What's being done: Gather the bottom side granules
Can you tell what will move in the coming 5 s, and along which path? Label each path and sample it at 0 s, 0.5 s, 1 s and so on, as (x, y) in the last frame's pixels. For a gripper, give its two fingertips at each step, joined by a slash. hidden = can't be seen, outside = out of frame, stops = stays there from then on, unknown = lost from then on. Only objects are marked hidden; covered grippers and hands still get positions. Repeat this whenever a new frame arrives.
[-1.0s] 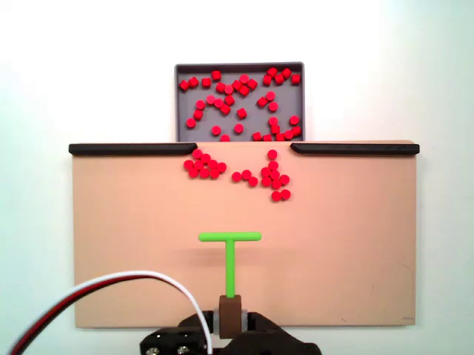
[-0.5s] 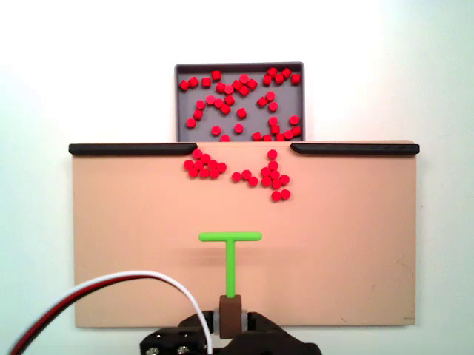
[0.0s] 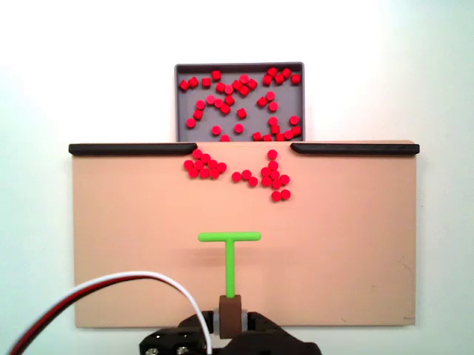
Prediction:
green T-shaped pusher with brown handle: (230, 283) (230, 283) (230, 283) (230, 282) (238, 282) (273, 283) (284, 273) (281, 254) (278, 236) (274, 218) (269, 245)
red granule: (253, 181) (253, 181) (253, 181) (253, 181) (253, 181) (253, 181) (253, 181) (253, 181) (253, 178) (252, 170) (252, 169)
red granule: (273, 166) (273, 166) (273, 166) (273, 166) (273, 166) (273, 166) (273, 166) (273, 166) (275, 163) (280, 156) (281, 155)
red granule: (265, 172) (265, 172) (265, 172) (265, 172) (265, 172) (265, 172) (265, 172) (265, 172) (264, 169) (262, 161) (261, 159)
red granule: (275, 175) (275, 175) (275, 175) (275, 175) (275, 175) (275, 175) (275, 175) (275, 175) (274, 170) (272, 160) (271, 158)
red granule: (267, 181) (267, 181) (267, 181) (267, 181) (267, 181) (267, 181) (267, 181) (267, 181) (265, 178) (261, 170) (261, 169)
red granule: (276, 184) (276, 184) (276, 184) (276, 184) (276, 184) (276, 184) (276, 184) (276, 184) (277, 179) (278, 166) (278, 163)
red granule: (284, 180) (284, 180) (284, 180) (284, 180) (284, 180) (284, 180) (284, 180) (284, 180) (287, 175) (292, 162) (293, 160)
red granule: (276, 196) (276, 196) (276, 196) (276, 196) (276, 196) (276, 196) (276, 196) (276, 196) (275, 189) (271, 171) (270, 168)
red granule: (285, 195) (285, 195) (285, 195) (285, 195) (285, 195) (285, 195) (285, 195) (285, 195) (286, 188) (287, 171) (287, 167)
black robot gripper: (216, 319)/(245, 319) (216, 319)/(245, 319) (216, 319)/(246, 319) (216, 319)/(246, 319) (224, 319)/(253, 319) (261, 318)/(289, 317) (273, 306)/(300, 305) (271, 287)/(296, 286) (268, 268)/(293, 267) (264, 250)/(290, 249) (257, 278)/(284, 278)

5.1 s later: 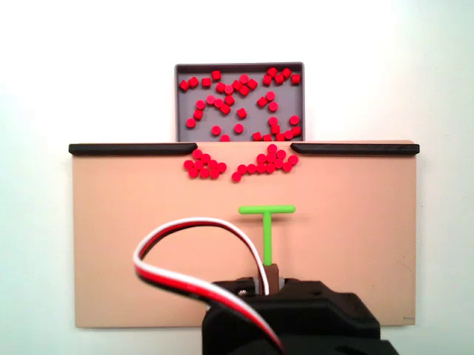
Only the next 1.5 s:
green T-shaped pusher with brown handle: (267, 252) (230, 265) (226, 266) (224, 267)
black robot gripper: (256, 286)/(282, 286) (213, 300)/(242, 302) (212, 303)/(241, 303) (211, 305)/(240, 303)

